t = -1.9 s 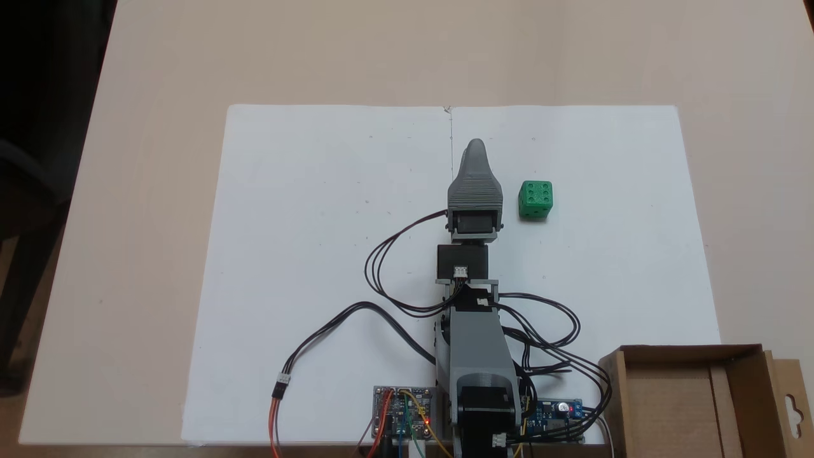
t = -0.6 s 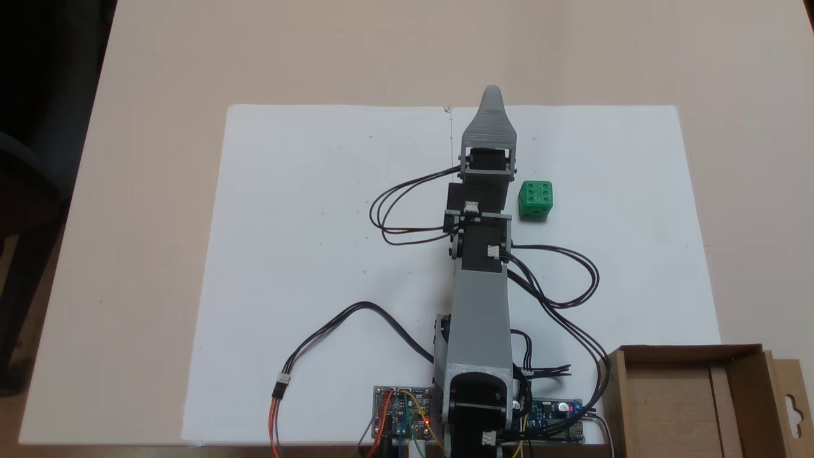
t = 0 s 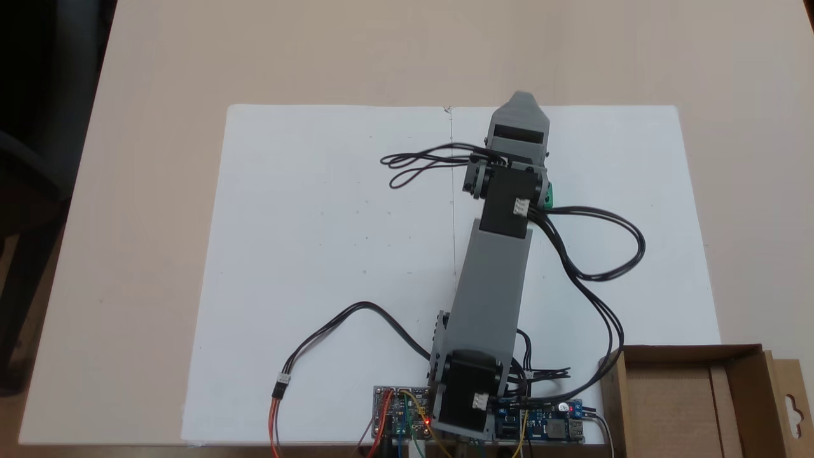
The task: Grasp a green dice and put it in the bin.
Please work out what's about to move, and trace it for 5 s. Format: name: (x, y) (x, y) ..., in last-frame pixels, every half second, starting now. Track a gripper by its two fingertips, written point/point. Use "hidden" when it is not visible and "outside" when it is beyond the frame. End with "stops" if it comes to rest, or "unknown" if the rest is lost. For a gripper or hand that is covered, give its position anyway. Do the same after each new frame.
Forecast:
gripper: (529, 57)/(513, 108) (543, 126)/(518, 175) (592, 138)/(548, 171) (604, 119)/(561, 150) (600, 124)/(559, 153) (601, 123)/(560, 151) (592, 136)/(555, 162) (587, 137)/(550, 164) (580, 147)/(546, 173) (568, 160)/(544, 177) (556, 162)/(540, 175)

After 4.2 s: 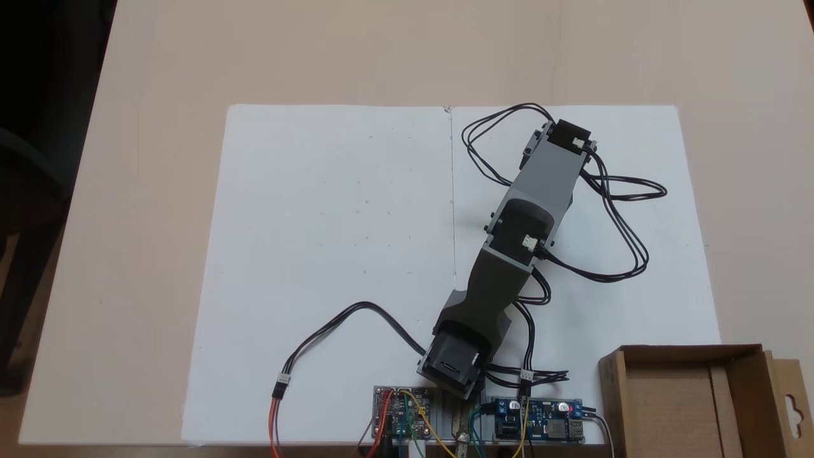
gripper: (578, 151)/(544, 176) (561, 165)/(543, 177) (571, 124)/(555, 140) (657, 99)/(634, 115) (792, 251)/(757, 251) (780, 387)/(749, 371) (802, 400)/(753, 376) outside (699, 26)/(663, 77) outside/(484, 49) (456, 100)/(456, 143)

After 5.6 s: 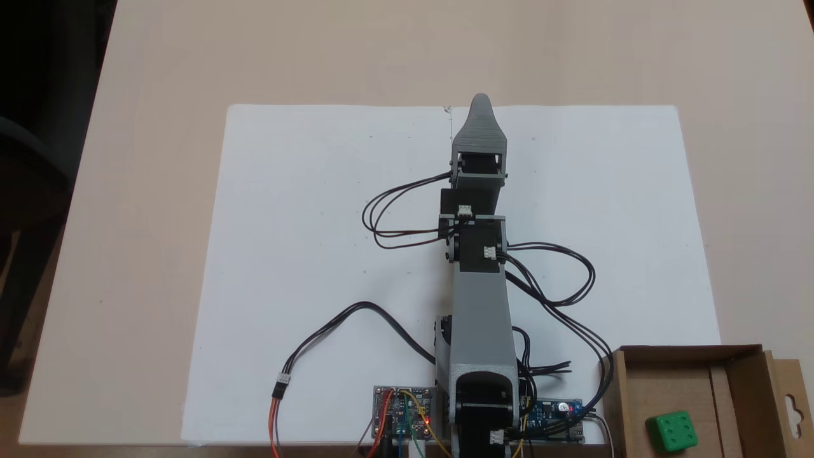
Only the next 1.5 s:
gripper: (479, 61)/(474, 92) (477, 113)/(469, 138) (478, 135)/(469, 151) (486, 153)/(476, 148)

